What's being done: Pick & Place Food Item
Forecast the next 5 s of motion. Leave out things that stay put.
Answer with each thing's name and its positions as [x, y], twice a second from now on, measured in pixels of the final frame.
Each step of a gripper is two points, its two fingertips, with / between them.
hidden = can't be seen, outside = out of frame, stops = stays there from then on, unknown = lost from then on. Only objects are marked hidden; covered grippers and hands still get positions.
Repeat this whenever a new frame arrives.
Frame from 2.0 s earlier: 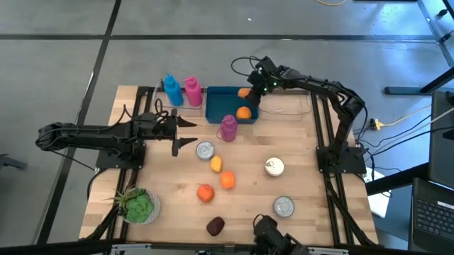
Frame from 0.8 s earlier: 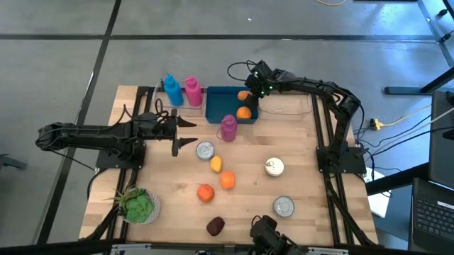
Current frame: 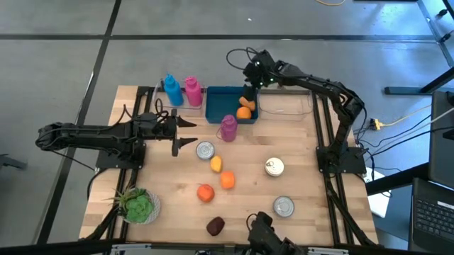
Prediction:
robot's left gripper: [197, 126]/[197, 138] [195, 124]/[197, 136] [193, 126]/[194, 138] [193, 127]/[194, 138] [193, 127]/[195, 138] [193, 127]/[195, 138] [192, 138]/[192, 149] [195, 146]/[194, 157] [197, 144]/[197, 155] stops
robot's right gripper: [239, 90]/[245, 82] [233, 87]/[238, 77] [236, 111]/[239, 101] [251, 138]/[251, 128] [258, 149]/[258, 139] [258, 150]/[258, 139] [250, 158]/[249, 148] [241, 162]/[241, 151] [254, 171]/[254, 160] [266, 180]/[269, 170] [267, 182]/[270, 172]

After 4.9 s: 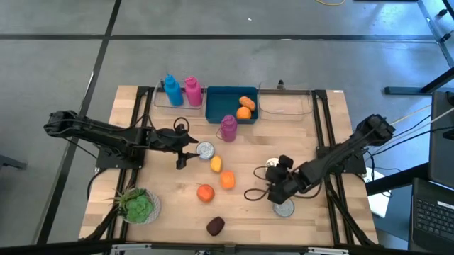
gold pull-tab can: [274, 167] [274, 167] [274, 167] [274, 167] [272, 165] [273, 163] [273, 158] [278, 143] [279, 129] [277, 114] [275, 99]
robot's right gripper: [267, 184]/[270, 173] [267, 180]/[271, 171] [269, 178]/[271, 171] [270, 176]/[271, 171] [270, 172]/[270, 172] [270, 171]/[270, 171] [271, 165]/[271, 165] [276, 153]/[276, 153] [276, 136]/[276, 136] [275, 122]/[275, 122] [272, 104]/[272, 104]

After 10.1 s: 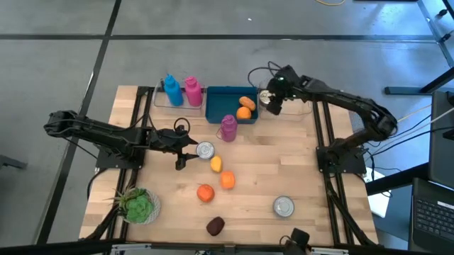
robot's left gripper: [198, 144]/[199, 155] [198, 142]/[198, 154] [194, 135]/[194, 147] [191, 133]/[191, 145] [191, 130]/[192, 142] [193, 133]/[193, 145] [197, 135]/[197, 147] [200, 136]/[201, 147] [201, 134]/[202, 146] [202, 129]/[203, 141] [202, 129]/[201, 141]
robot's right gripper: [268, 98]/[271, 92] [270, 95]/[272, 89] [270, 121]/[270, 114] [262, 144]/[262, 137] [247, 151]/[247, 144] [221, 158]/[221, 151] [221, 151]/[224, 145] [229, 139]/[233, 133] [230, 135]/[235, 126] [232, 131]/[239, 120] [231, 127]/[237, 117]

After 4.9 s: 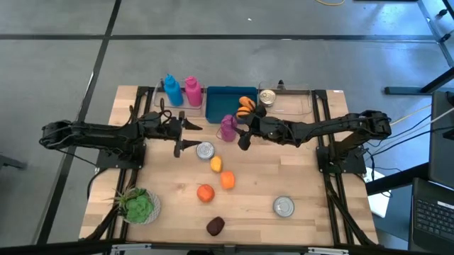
robot's left gripper: [202, 129]/[201, 141] [202, 128]/[201, 140] [202, 128]/[201, 141] [202, 128]/[201, 141] [202, 128]/[201, 141] [202, 128]/[201, 141] [202, 128]/[201, 141] [201, 124]/[202, 135] [205, 118]/[206, 131] [217, 119]/[217, 131] [225, 119]/[225, 131]
robot's right gripper: [232, 127]/[238, 116] [230, 124]/[236, 113] [227, 126]/[232, 115] [226, 123]/[232, 112] [226, 123]/[230, 113] [227, 121]/[229, 116] [227, 120]/[228, 117] [224, 120]/[225, 118] [220, 123]/[220, 120] stops

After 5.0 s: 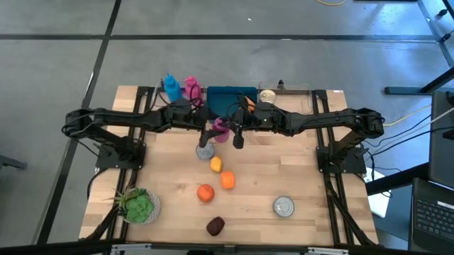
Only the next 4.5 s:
purple bottle with strap: [221, 130] [221, 130] [221, 131] [219, 130] [210, 122] [199, 111] [180, 93] [184, 89] [186, 95] [186, 97]
robot's left gripper: [225, 119]/[225, 131] [226, 118]/[226, 130] [226, 120]/[226, 129] [225, 120]/[226, 129] [221, 116]/[221, 125] [198, 95]/[201, 104] [179, 78]/[185, 85] [184, 77]/[190, 83] [186, 82]/[192, 88] [185, 86]/[191, 91]
robot's right gripper: [219, 123]/[219, 120] [219, 123]/[219, 120] [219, 123]/[219, 120] [218, 127]/[219, 119] [222, 125]/[224, 112] [236, 122]/[240, 110] [249, 124]/[253, 114] [254, 128]/[257, 120] stops

